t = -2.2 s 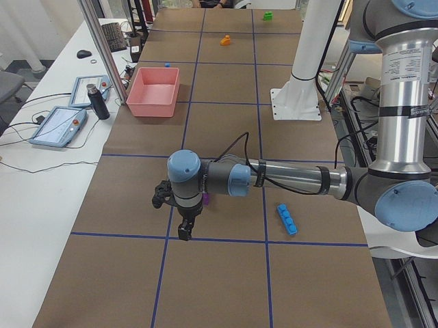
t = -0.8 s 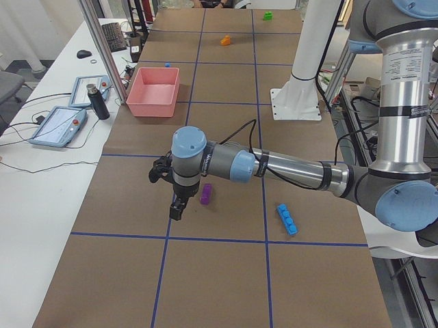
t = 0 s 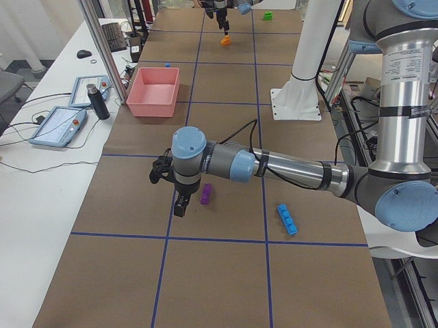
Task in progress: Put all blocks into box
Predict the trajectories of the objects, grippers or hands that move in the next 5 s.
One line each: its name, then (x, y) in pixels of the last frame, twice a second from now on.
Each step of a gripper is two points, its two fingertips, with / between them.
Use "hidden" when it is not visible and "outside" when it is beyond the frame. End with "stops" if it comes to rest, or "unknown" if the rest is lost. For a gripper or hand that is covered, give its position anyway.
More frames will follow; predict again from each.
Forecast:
orange block: (225, 40) (225, 41) (225, 41) (225, 41) (222, 33) (219, 26) (215, 21) (206, 22) (198, 23) (188, 27) (178, 31)
robot's left gripper: (182, 214)/(191, 192) (182, 212)/(191, 190) (182, 211)/(191, 189) (182, 210)/(191, 188) (181, 209)/(191, 187) (184, 200)/(194, 179) (187, 189)/(204, 175) (191, 184)/(211, 175) (197, 183)/(217, 176) (198, 185)/(217, 179) (193, 187)/(212, 181)
robot's right gripper: (225, 36)/(220, 31) (229, 41)/(225, 35) (230, 43)/(226, 38) (229, 45)/(225, 40) (226, 42)/(225, 40) (222, 29)/(221, 27) (216, 20)/(215, 19) (205, 19)/(206, 18) (198, 26)/(199, 25) (188, 30)/(189, 29) (179, 33)/(181, 32)

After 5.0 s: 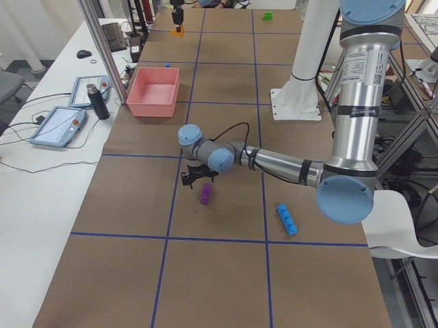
orange block: (177, 31) (175, 33) (172, 35) (170, 37) (169, 38) (167, 52) (164, 72) (162, 90) stops
purple block: (206, 194) (206, 194) (206, 194) (206, 191) (208, 181) (208, 166) (206, 147) (201, 126) (183, 96) (167, 73) (158, 72)
robot's left gripper: (193, 188)/(212, 182) (191, 195)/(210, 190) (195, 199)/(214, 194) (199, 198)/(212, 193) (204, 185)/(211, 182) (208, 165)/(214, 161) (208, 152)/(213, 147) (202, 126)/(206, 121) (189, 95)/(192, 89) (171, 77)/(173, 71) (159, 73)/(160, 68)
robot's right gripper: (178, 33)/(180, 32) (174, 36)/(176, 35) (173, 38)/(175, 37) (172, 38)/(173, 37) (171, 39)/(173, 38) (163, 51)/(164, 49) (160, 70)/(161, 68) (156, 68)/(159, 62) (158, 55)/(161, 48) (166, 49)/(166, 42) (168, 54)/(167, 46)

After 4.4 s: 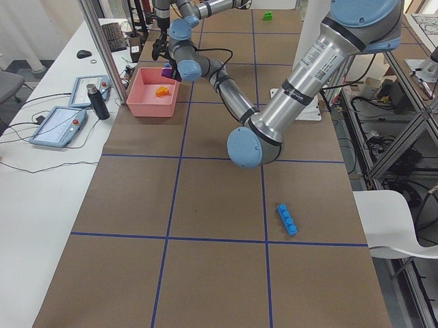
purple block: (170, 74) (161, 72) (152, 71) (152, 79) (154, 90) (156, 100) stops
small blue block: (167, 65) hidden hidden hidden hidden hidden hidden hidden hidden (154, 70) (152, 75)
robot's left gripper: (175, 80)/(177, 74) (161, 73)/(162, 67) (154, 76)/(156, 71) (153, 78)/(154, 73) (151, 81)/(152, 76) (151, 83)/(152, 73) (154, 79)/(155, 66) (162, 87)/(164, 76) (181, 121)/(187, 110) (205, 143)/(213, 132) (221, 161)/(233, 149)
robot's right gripper: (164, 50)/(164, 43) (167, 52)/(167, 44) (167, 60)/(166, 52) (166, 68)/(165, 61) (169, 73)/(167, 65) (168, 72)/(167, 68) (160, 62)/(160, 60) (154, 54)/(154, 52) (152, 61)/(153, 58) (153, 71)/(153, 68) (154, 73)/(155, 67)

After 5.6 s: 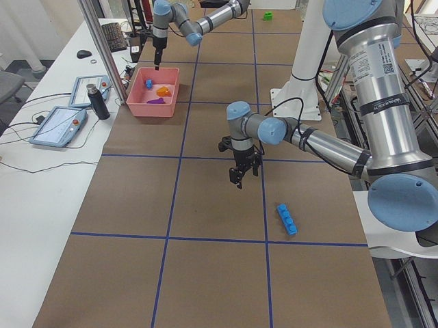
long blue block: (287, 219) (287, 219) (287, 219) (287, 219) (287, 219) (287, 219) (288, 219) (291, 218) (295, 208) (282, 183) (265, 155)
robot's left gripper: (243, 192)/(259, 181) (262, 211)/(278, 198) (274, 217)/(291, 204) (275, 223)/(291, 210) (278, 221)/(293, 209) (280, 223)/(295, 210) (280, 224)/(295, 212) (285, 220)/(292, 214) (289, 209)/(295, 204) (293, 186)/(297, 181) (275, 165)/(279, 159)
robot's right gripper: (158, 69)/(160, 62) (169, 58)/(172, 51) (178, 45)/(180, 39) (190, 34)/(191, 29) (197, 29)/(197, 24) (198, 28)/(198, 23) (200, 28)/(199, 23) (200, 28)/(200, 23) (203, 25)/(202, 19) (214, 23)/(212, 17) (228, 21)/(226, 14)

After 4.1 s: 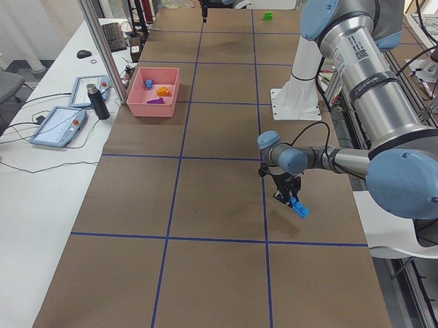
long blue block: (296, 206) (279, 178) (262, 150) (244, 122) (233, 99) (224, 84) (218, 81) (212, 78) (207, 75) (203, 72) (200, 70)
robot's left gripper: (291, 206)/(296, 201) (292, 182)/(296, 177) (269, 159)/(273, 153) (241, 124)/(244, 119) (231, 100)/(233, 94) (223, 87)/(225, 81) (218, 80)/(219, 75) (212, 80)/(214, 74) (204, 79)/(206, 74) (200, 73)/(202, 68) (197, 73)/(197, 67)
robot's right gripper: (204, 24)/(203, 19) (216, 23)/(214, 17) (231, 20)/(228, 14) (245, 19)/(242, 12) (256, 19)/(252, 13) (262, 19)/(258, 14) (266, 19)/(262, 14) (266, 19)/(262, 14) (265, 19)/(263, 17) (264, 17)/(264, 17) (264, 9)/(264, 9)

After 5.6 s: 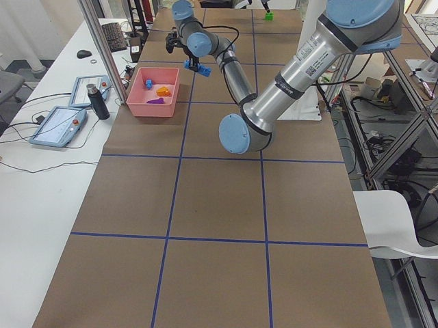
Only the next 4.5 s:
long blue block: (197, 68) (197, 66) (197, 65) (196, 61) (196, 57) (194, 56) (193, 55) (188, 55) (178, 57) (169, 59)
robot's left gripper: (197, 72)/(198, 66) (197, 71)/(198, 65) (197, 68)/(198, 62) (197, 65)/(198, 59) (195, 62)/(196, 56) (192, 60)/(193, 54) (192, 59)/(192, 53) (186, 59)/(187, 53) (177, 59)/(177, 54) (168, 62)/(168, 57)

